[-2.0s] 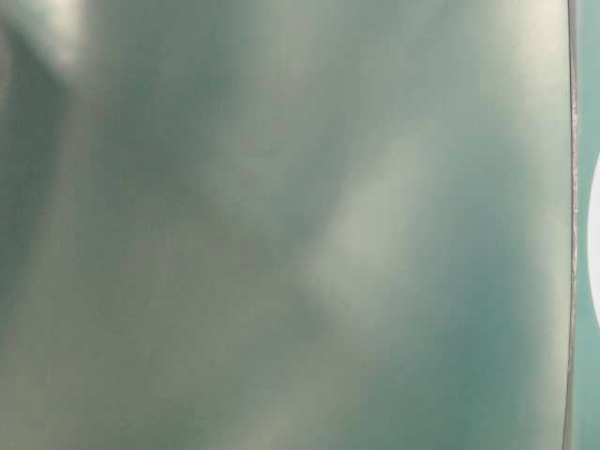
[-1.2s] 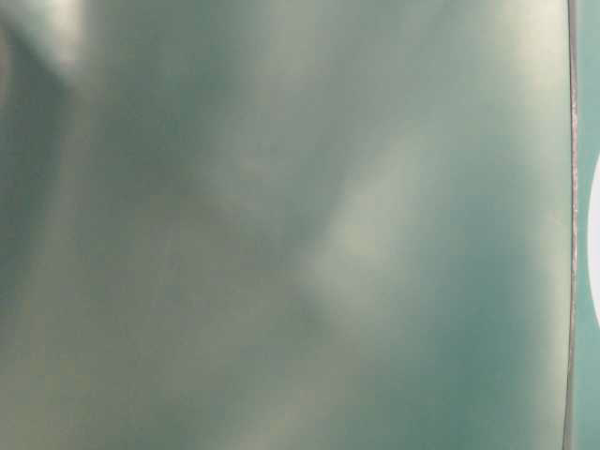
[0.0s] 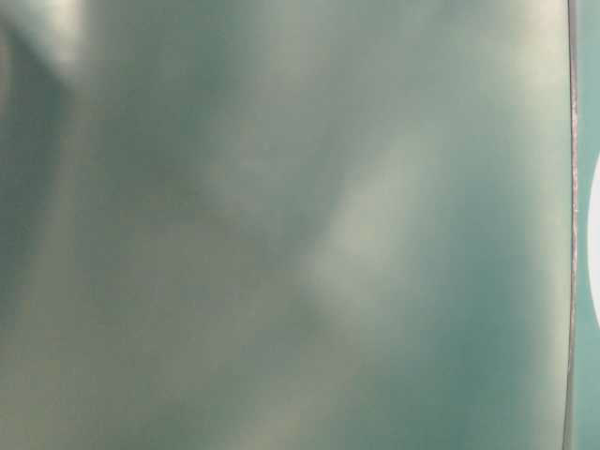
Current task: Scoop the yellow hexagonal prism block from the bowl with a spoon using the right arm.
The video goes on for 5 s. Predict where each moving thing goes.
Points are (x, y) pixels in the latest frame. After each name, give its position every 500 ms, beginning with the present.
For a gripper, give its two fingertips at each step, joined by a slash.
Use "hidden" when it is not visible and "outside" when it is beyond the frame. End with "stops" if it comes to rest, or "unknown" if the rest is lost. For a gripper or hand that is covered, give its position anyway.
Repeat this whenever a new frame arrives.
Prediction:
red spoon: hidden hidden hidden hidden hidden hidden hidden hidden (568, 96) (579, 100) (585, 84)
robot's right gripper: outside outside outside outside outside outside outside outside (540, 72)/(532, 82) outside/(595, 111) outside

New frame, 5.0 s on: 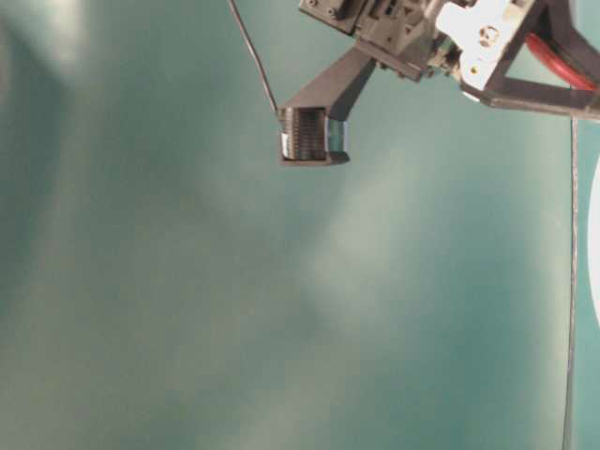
red spoon: (585, 84) (585, 88) (584, 155) (579, 183) (577, 198) (575, 204) (574, 208) (576, 207) (578, 200) (580, 200) (508, 191)
robot's right gripper: outside outside outside outside/(590, 219) (595, 239)/(579, 228) (567, 226)/(555, 216) (567, 224)/(554, 214) (568, 224)/(555, 215) (598, 236)/(582, 225) outside/(584, 225) (487, 182)/(484, 177)

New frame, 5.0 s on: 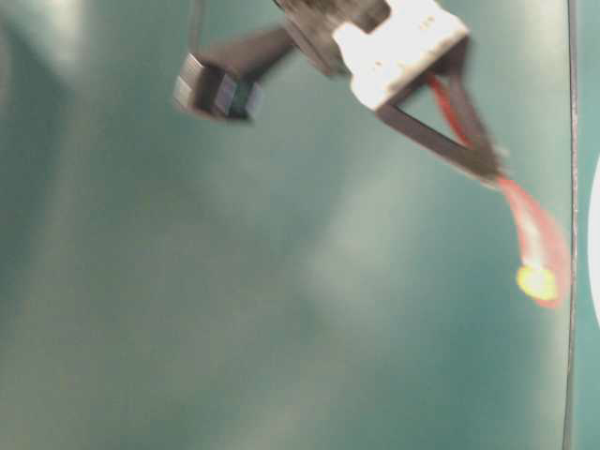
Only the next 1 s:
red spoon: (506, 191) (447, 164) (388, 137)
yellow hexagonal block: (537, 282) (470, 244) (403, 205)
robot's right gripper: (482, 180)/(479, 176) (350, 105)/(361, 110) (350, 105)/(361, 110)

